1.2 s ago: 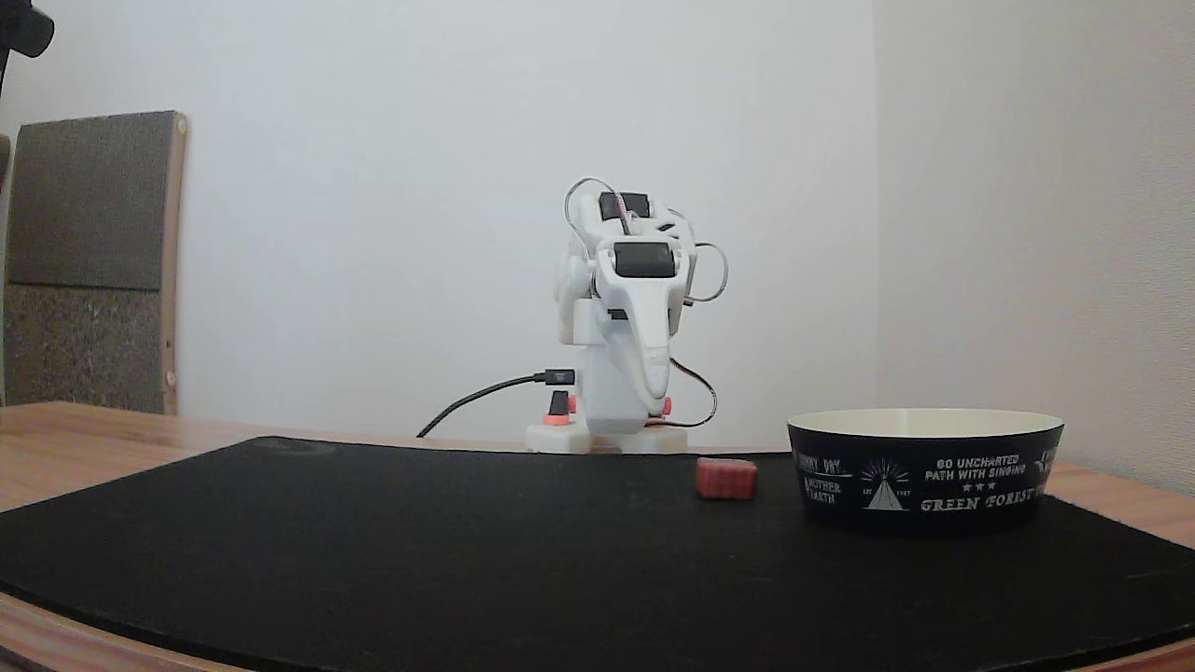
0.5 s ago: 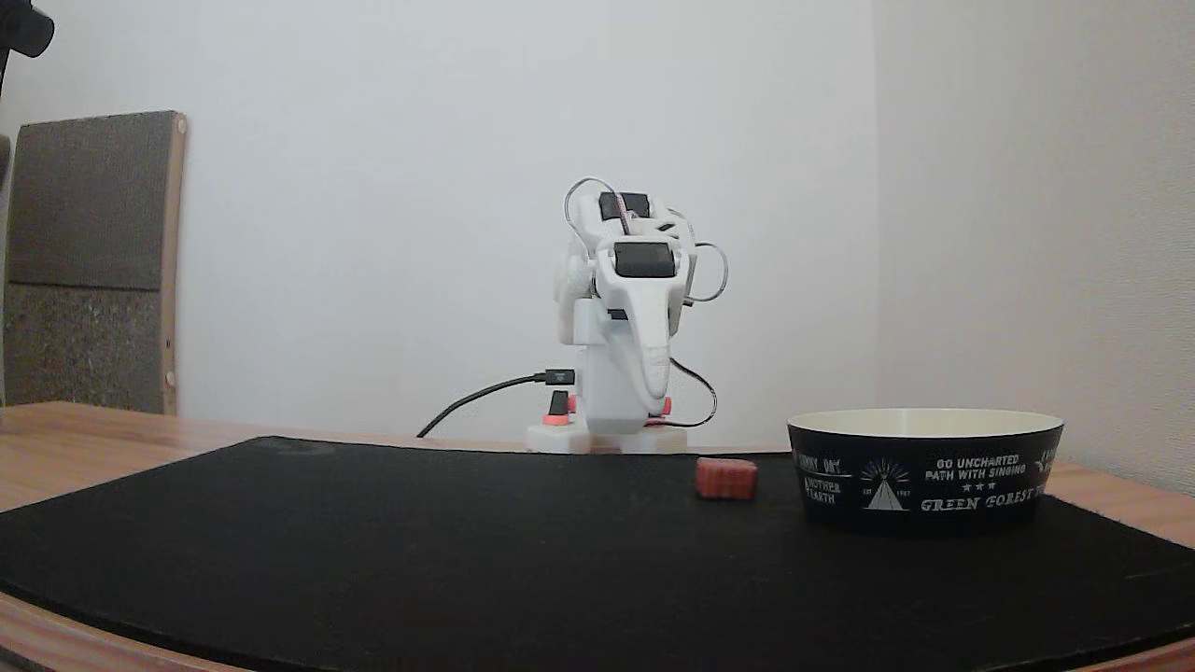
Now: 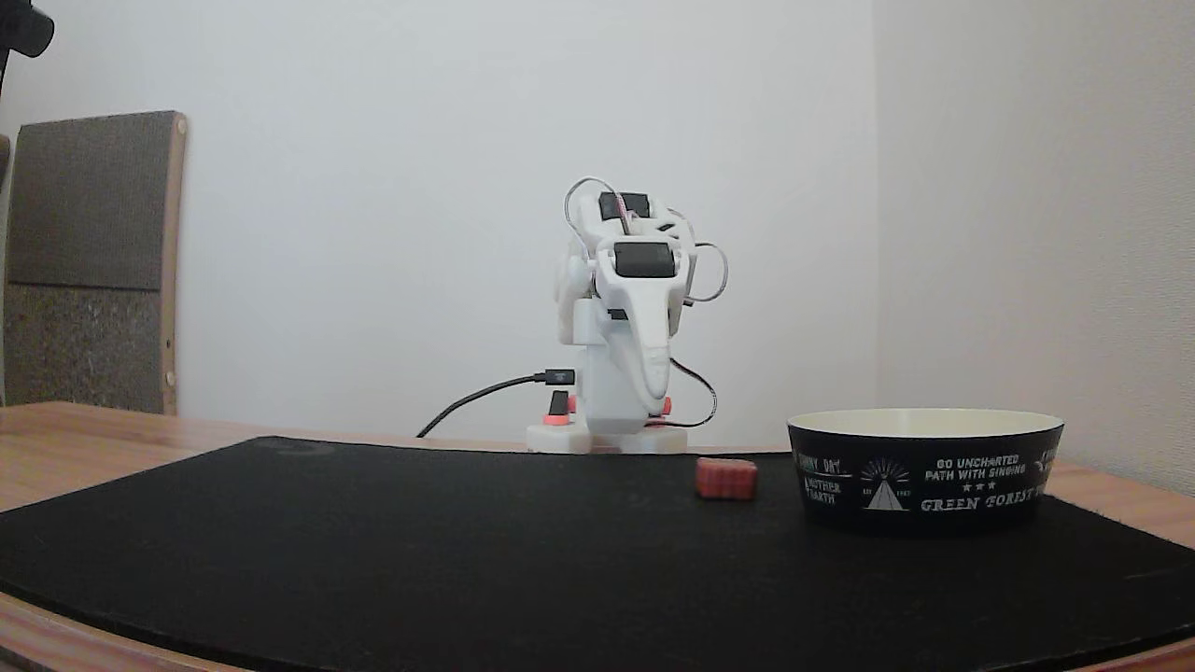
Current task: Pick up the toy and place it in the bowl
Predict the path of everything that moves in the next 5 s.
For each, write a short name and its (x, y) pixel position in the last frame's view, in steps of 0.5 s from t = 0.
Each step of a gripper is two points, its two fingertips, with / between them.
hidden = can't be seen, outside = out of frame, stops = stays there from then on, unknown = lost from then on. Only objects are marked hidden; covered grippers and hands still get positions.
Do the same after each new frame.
red toy block: (724, 480) (724, 480) (724, 480) (724, 480) (724, 480) (724, 480) (724, 480) (733, 480) (737, 480) (723, 447) (741, 370)
white robot gripper: (657, 413)/(659, 396) (657, 413)/(659, 396) (657, 413)/(659, 396) (656, 413)/(667, 335) (649, 408)/(670, 337) (650, 414)/(696, 368) (656, 430)/(740, 410) (676, 454)/(785, 447) (689, 483)/(795, 475) (678, 460)/(764, 459) (709, 385)/(779, 382)

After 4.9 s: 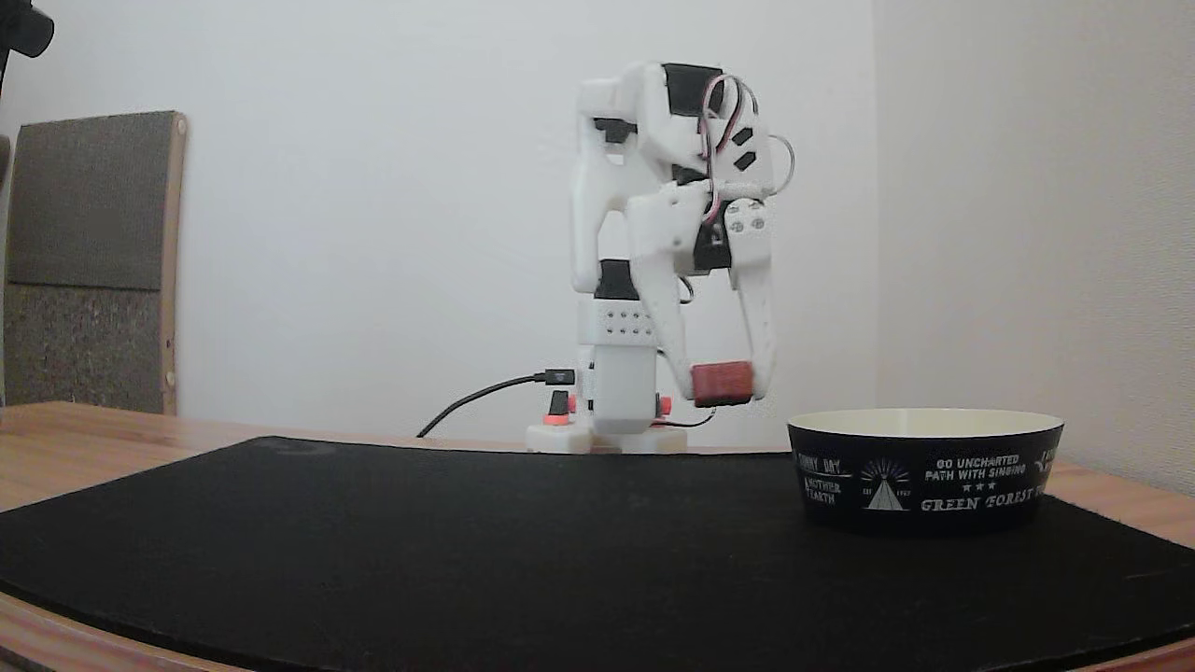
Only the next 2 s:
red toy block: (721, 383) (826, 345) (891, 334) hidden hidden
white robot gripper: (689, 398)/(760, 396) (793, 362)/(868, 332) (841, 320)/(898, 280) (755, 313)/(770, 293) (665, 371)/(668, 351)

